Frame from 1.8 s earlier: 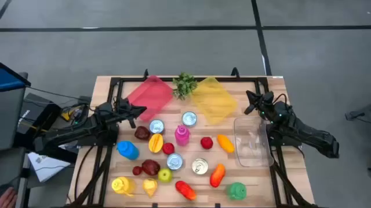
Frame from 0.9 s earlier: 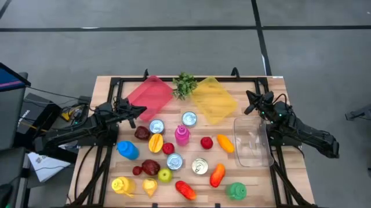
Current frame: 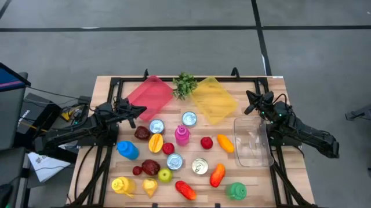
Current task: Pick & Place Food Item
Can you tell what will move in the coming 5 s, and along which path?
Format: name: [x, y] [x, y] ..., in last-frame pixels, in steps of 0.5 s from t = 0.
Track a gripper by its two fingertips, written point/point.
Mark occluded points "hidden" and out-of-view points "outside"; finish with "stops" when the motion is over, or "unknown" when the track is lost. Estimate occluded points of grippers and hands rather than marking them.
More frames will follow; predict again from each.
robot's left gripper: [147, 108]/[147, 108] [147, 108]/[147, 108] [147, 108]/[147, 108] [146, 105]/[146, 105] [141, 99]/[141, 99] [132, 94]/[132, 94] [157, 102]/[157, 102] [177, 108]/[176, 113] [190, 117]/[188, 130] [190, 124]/[189, 136] [187, 123]/[186, 135]

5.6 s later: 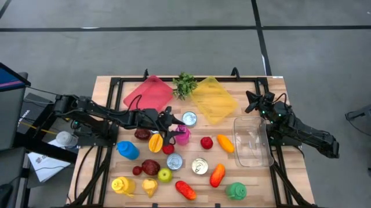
pink bottle: [182, 135] [182, 135] [180, 116] [166, 97] [157, 85] stops
robot's left gripper: [185, 125]/[185, 133] [185, 127]/[185, 130] [176, 105]/[177, 107] [162, 81]/[164, 82] [152, 71]/[154, 72] [155, 70]/[157, 71] [152, 70]/[154, 71] [154, 68]/[158, 70] [151, 66]/[160, 73] [141, 109]/[145, 119] [133, 137]/[135, 147]

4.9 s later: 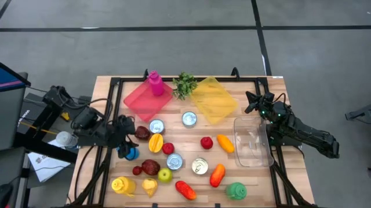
blue bottle: [128, 150] [128, 150] [128, 150] [128, 150] [129, 150] [138, 140] [149, 112] [148, 94] [142, 88] [143, 86] [144, 85]
robot's left gripper: [136, 134]/[138, 144] [125, 137]/[127, 146] [122, 140]/[123, 149] [121, 141]/[122, 147] [122, 143]/[123, 145] [128, 137]/[128, 138] [137, 109]/[138, 110] [140, 92]/[142, 93] [138, 85]/[139, 86] [138, 83]/[139, 84] [137, 80]/[140, 82]

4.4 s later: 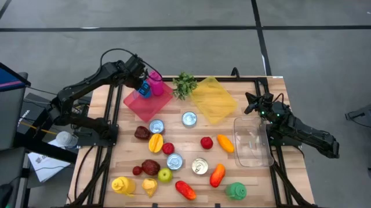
robot's left gripper: [138, 82]/[140, 83] [138, 81]/[140, 82] [136, 78]/[142, 82] [137, 101]/[138, 107] [131, 145]/[128, 149] [121, 180]/[121, 180] [119, 179]/[119, 179] [112, 183]/[111, 189] [113, 178]/[111, 191] [116, 180]/[115, 191] [117, 182]/[116, 190]

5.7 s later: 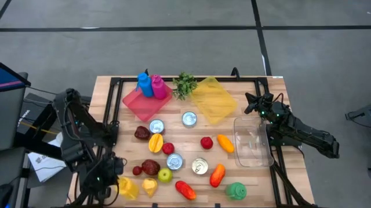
yellow bottle: [126, 188] [142, 157] [146, 123] [138, 101] [134, 95] [134, 95] [134, 96] [135, 97] stops
robot's left gripper: [118, 180]/[118, 183] [129, 153]/[130, 155] [132, 115]/[133, 116] [128, 94]/[129, 95] [129, 88]/[131, 89] [128, 90]/[130, 90] [130, 91]/[132, 92] [129, 90]/[132, 91] [129, 87]/[134, 89] [124, 73]/[128, 76] [115, 80]/[117, 84]

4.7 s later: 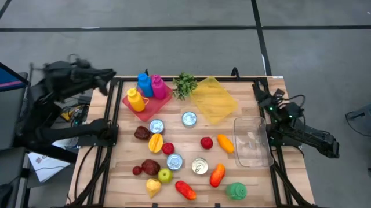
green bottle: [237, 191] [237, 191] [237, 191] [237, 191] [237, 191] [237, 191] [237, 191] [236, 191] [235, 191] [215, 163] [195, 134]
robot's left gripper: [115, 70]/[117, 72] [119, 87]/[120, 93] [120, 88]/[120, 95] [120, 86]/[120, 94] stops
robot's right gripper: [252, 84]/[252, 84] [239, 102]/[240, 97] [238, 146]/[240, 138] [244, 190]/[253, 179] [243, 198]/[253, 185] [239, 194]/[248, 183] [240, 194]/[246, 186] [242, 192]/[245, 187] [242, 189]/[243, 188] [233, 174]/[234, 173] [207, 129]/[208, 128]

